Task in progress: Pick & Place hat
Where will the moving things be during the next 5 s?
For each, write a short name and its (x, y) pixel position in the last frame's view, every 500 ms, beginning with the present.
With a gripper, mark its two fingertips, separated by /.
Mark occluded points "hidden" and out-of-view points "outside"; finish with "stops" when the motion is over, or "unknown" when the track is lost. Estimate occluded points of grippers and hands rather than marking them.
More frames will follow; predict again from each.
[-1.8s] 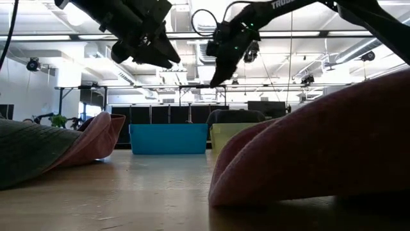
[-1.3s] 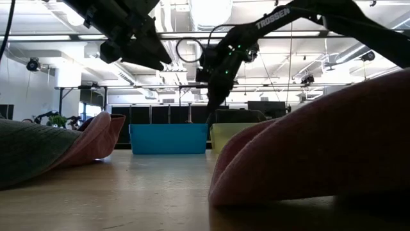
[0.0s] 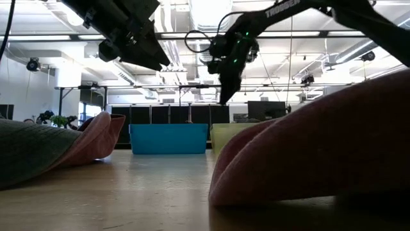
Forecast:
faded red cap: (82, 141) (82, 141) (82, 141) (82, 141) (76, 145) (103, 120) (147, 84) (151, 59) (127, 37) (138, 43) (131, 40)
robot's left gripper: (160, 67)/(168, 62) (126, 88)/(125, 84) (80, 94)/(71, 90) (9, 88)/outside outside outside (92, 27)/(90, 18) (112, 44)/(114, 40) (140, 51)/(143, 47) (141, 32)/(142, 26) (139, 29)/(140, 23)
robot's right gripper: (220, 105)/(221, 106) (226, 80)/(227, 85) (201, 84)/(205, 95) (108, 95)/(117, 111) (67, 128)/(86, 148) (123, 98)/(123, 98) (181, 57)/(181, 57) (192, 59)/(193, 59) (174, 32)/(174, 33) (179, 43)/(179, 44) (166, 33)/(166, 33)

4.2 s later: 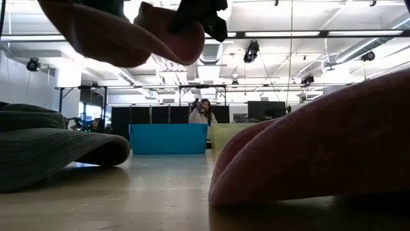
faded red cap: (124, 31) (147, 51) (121, 32) (132, 43) (150, 60) (157, 76) (174, 104) (191, 132) (194, 138) stops
robot's left gripper: (142, 49)/(144, 46) (141, 18)/(143, 10) (139, 35)/(141, 32) (134, 40)/(138, 36) (129, 29)/(131, 23) (81, 50)/(82, 50) (87, 79)/(85, 75) (91, 84)/(88, 80) stops
robot's right gripper: (172, 30)/(172, 31) (182, 49)/(182, 49) (163, 30)/(163, 30) (169, 40)/(169, 40) (181, 55)/(181, 55) (194, 62)/(194, 62) (229, 117)/(230, 118) (229, 109)/(234, 113) (224, 79)/(224, 83) (187, 113)/(191, 105) (172, 109)/(182, 102)

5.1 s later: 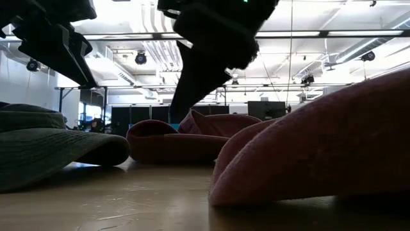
faded red cap: (194, 138) (197, 139) (194, 128) (182, 100) (174, 94) (167, 103) (161, 114) (173, 122) (177, 126) (173, 129) (175, 126)
blue plastic bin: (168, 139) (168, 139) (168, 139) (168, 139) (168, 139) (166, 139) (164, 139) (164, 139) (164, 139) (155, 139) (151, 139)
robot's left gripper: (93, 83)/(86, 81) (91, 87)/(85, 85) (89, 90)/(83, 88) (94, 72)/(90, 66) outside outside outside outside outside outside (96, 42)/(99, 38)
robot's right gripper: (175, 115)/(184, 106) (169, 137)/(176, 117) (173, 144)/(178, 137) (168, 107)/(169, 108) (159, 44)/(159, 45) (177, 80)/(177, 81) (170, 98)/(170, 99) (174, 102)/(175, 104) (192, 106)/(198, 112) (181, 116)/(188, 123) (183, 107)/(191, 113)

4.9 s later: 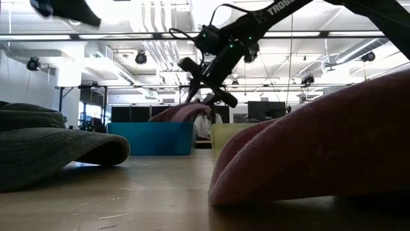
faded red cap: (177, 126) (168, 127) (165, 128) (165, 128) (165, 128) (165, 128) (166, 128) (177, 129) (187, 131) stops
blue plastic bin: (152, 139) (145, 139) (143, 139) (140, 139) (140, 139) (140, 139) (141, 139) (156, 139) (170, 139) stops
robot's left gripper: (98, 24)/(100, 19) (75, 88)/(80, 87) (84, 120)/(88, 119) (96, 95)/(95, 93) (93, 117)/(94, 119) (101, 101)/(101, 102) (86, 128)/(87, 131) (105, 133)/(106, 134) (120, 124)/(123, 122) (113, 132)/(115, 131) (114, 132)/(116, 130)
robot's right gripper: (184, 107)/(193, 113) (177, 114)/(187, 120) (173, 111)/(182, 117) (177, 116)/(186, 122) (176, 115)/(185, 121) (177, 116)/(185, 121) (177, 116)/(186, 121) (181, 119)/(191, 124) (187, 112)/(204, 119) (221, 95)/(225, 98) (233, 118)/(228, 117)

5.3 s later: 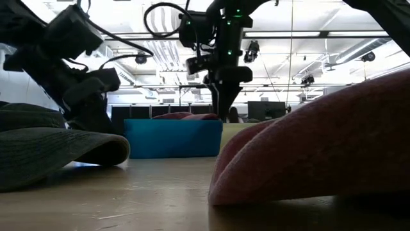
faded red cap: (186, 132) (179, 134) (176, 134) (172, 134) (172, 134) hidden hidden hidden hidden hidden hidden
blue plastic bin: (173, 139) (184, 139) (186, 138) (188, 138) (188, 138) (189, 138) (192, 138) (194, 138) stops
robot's left gripper: (117, 143)/(119, 141) (141, 147)/(145, 144) (156, 134)/(160, 129) (134, 132)/(139, 129) (121, 111)/(124, 108) (113, 94)/(117, 89) (111, 94)/(115, 89) (109, 98)/(113, 92) (106, 98)/(107, 90) (104, 78)/(94, 63) (155, 66)/(145, 43)
robot's right gripper: (220, 118)/(215, 116) (209, 114)/(205, 114) (206, 128)/(203, 127) (208, 119)/(206, 119) (178, 100)/(178, 100) (153, 126)/(155, 125) (159, 113)/(163, 112) (194, 92)/(195, 93) (235, 79)/(234, 83) (319, 44)/(309, 58) outside

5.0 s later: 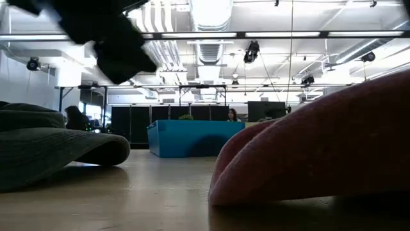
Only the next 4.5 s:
faded red cap: (324, 146) (324, 146) (318, 146) (319, 143) (327, 140) (297, 144) (273, 141) (273, 141) (273, 141) (269, 144)
robot's left gripper: (155, 66)/(145, 43) (272, 86)/(283, 54) (295, 191)/(318, 188) (274, 180)/(295, 176) (288, 167)/(312, 160) (216, 194)/(228, 198) (196, 59)/(205, 46) (193, 108)/(196, 100) (202, 116)/(204, 105) (197, 163)/(197, 156)
robot's right gripper: outside outside outside outside (390, 181)/(371, 178) (408, 142)/(395, 138) (380, 68)/(374, 76) outside/(393, 80) outside/(397, 95) outside/(397, 95)

